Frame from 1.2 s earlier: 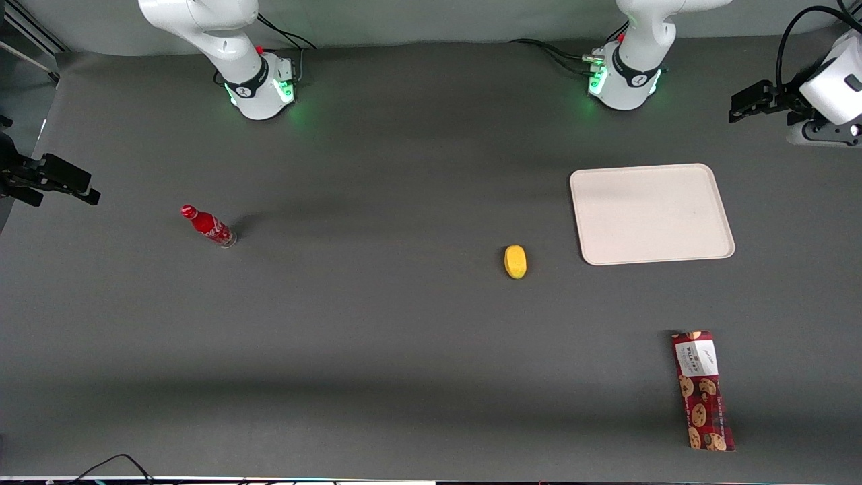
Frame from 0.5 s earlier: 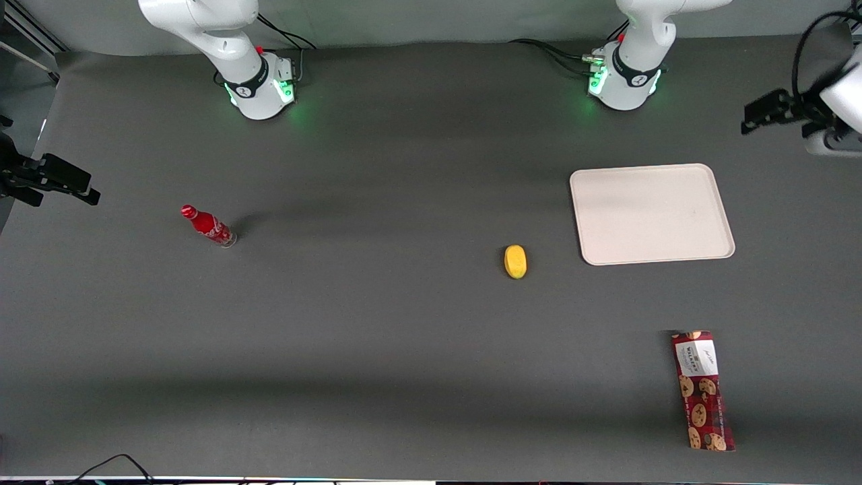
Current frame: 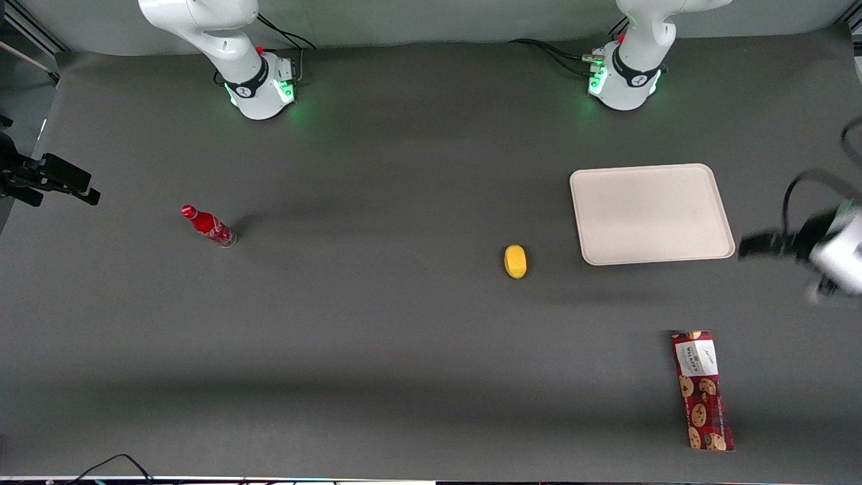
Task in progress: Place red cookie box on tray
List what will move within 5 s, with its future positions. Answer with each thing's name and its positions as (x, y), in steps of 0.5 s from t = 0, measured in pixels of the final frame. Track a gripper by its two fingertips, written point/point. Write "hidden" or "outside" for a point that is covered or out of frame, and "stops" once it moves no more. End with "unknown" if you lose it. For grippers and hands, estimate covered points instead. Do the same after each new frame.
red cookie box: (703, 391) (703, 391) (702, 392) (715, 379) (784, 301) (848, 210) (799, 191) (739, 203) (723, 202) stops
gripper: (741, 254)/(794, 256) (681, 347)/(722, 350) (686, 362)/(707, 364) (701, 352)/(713, 353) (772, 309)/(787, 309) outside (799, 163)/(812, 161) (726, 180)/(736, 179) (713, 181)/(731, 179) (729, 178)/(770, 175) (756, 160)/(810, 162)

